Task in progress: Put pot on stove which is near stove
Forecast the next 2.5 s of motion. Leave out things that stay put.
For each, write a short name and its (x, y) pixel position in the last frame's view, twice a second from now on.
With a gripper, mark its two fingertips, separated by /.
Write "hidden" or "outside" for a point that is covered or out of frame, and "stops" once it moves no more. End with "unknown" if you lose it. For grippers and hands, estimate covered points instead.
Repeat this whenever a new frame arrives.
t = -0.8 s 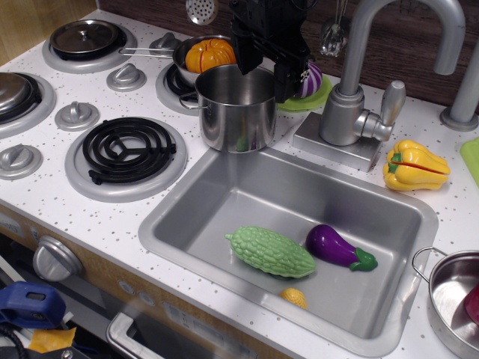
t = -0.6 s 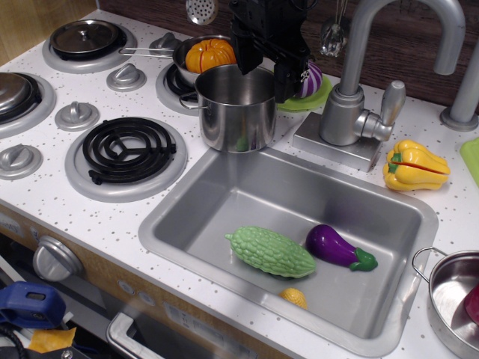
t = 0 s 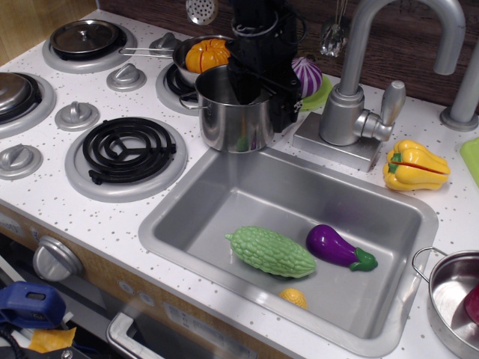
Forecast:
tall stainless steel pot: (237, 108) (238, 109) (229, 113) (223, 108) (189, 100) (154, 107)
black robot gripper: (244, 104)/(278, 132) (251, 115)/(273, 137) (250, 125)/(259, 135) (248, 125)/(252, 131) (216, 119)/(220, 125) (183, 127)/(186, 133)

